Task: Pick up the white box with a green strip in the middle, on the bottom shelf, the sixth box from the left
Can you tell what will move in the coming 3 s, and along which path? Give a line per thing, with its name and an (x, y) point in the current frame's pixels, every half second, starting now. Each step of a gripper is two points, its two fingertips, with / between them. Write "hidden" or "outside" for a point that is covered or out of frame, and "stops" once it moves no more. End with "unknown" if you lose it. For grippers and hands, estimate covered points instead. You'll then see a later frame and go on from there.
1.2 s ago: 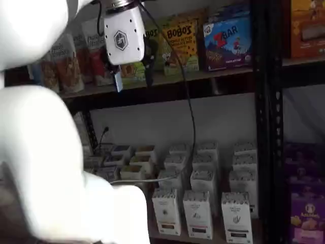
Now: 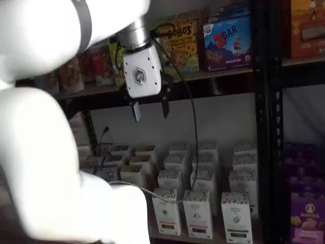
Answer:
gripper: (140, 117)/(166, 114) (154, 144)/(179, 142) (164, 164)/(188, 162) (172, 179)/(195, 178) (180, 193)/(202, 193) (182, 197)/(204, 198) (186, 198)/(207, 198)

